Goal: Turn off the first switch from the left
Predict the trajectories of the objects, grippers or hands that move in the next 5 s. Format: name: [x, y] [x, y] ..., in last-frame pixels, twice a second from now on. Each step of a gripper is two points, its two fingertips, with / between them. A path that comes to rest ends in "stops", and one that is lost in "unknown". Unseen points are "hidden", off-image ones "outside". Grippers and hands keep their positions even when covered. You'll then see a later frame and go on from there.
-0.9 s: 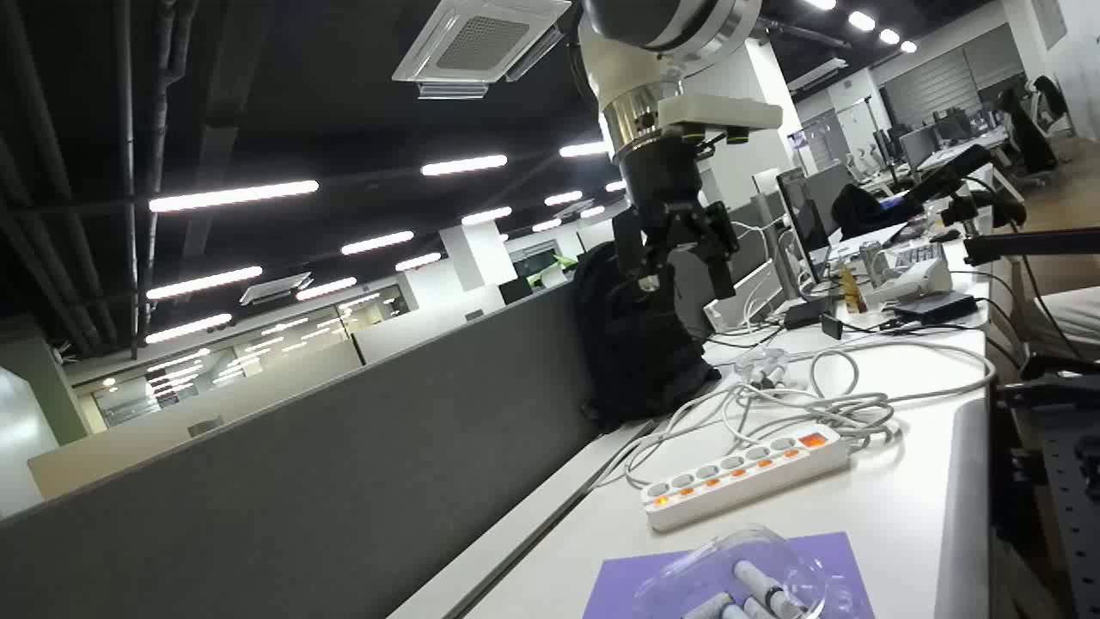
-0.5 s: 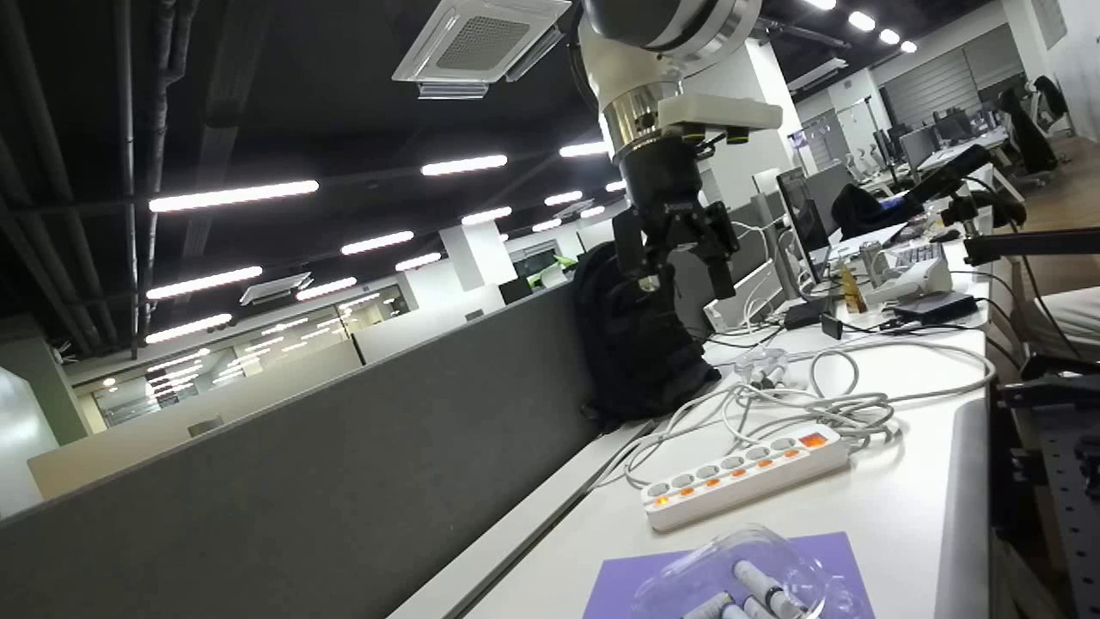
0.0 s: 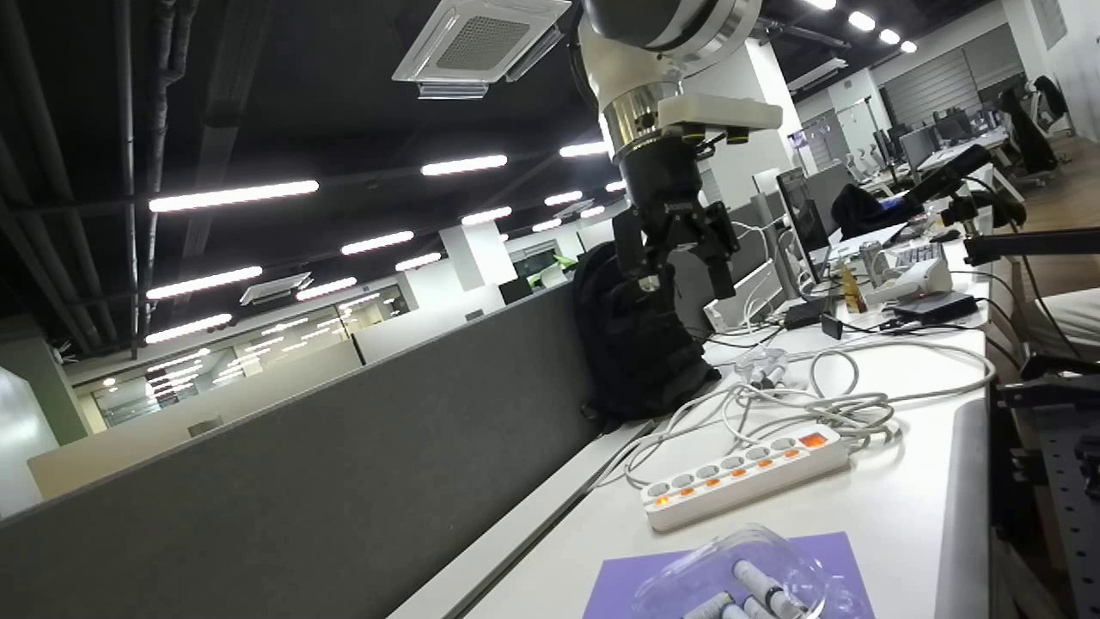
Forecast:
gripper: [721, 298]/[667, 312] [687, 287]/[633, 299] [683, 299]/[643, 311] [664, 334]/[650, 339] [636, 385]/[635, 386] [636, 392]/[636, 392] [639, 422]/[639, 422] [651, 454]/[651, 454] [655, 471]/[655, 472] [663, 491]/[663, 492] [663, 496]/[663, 496]

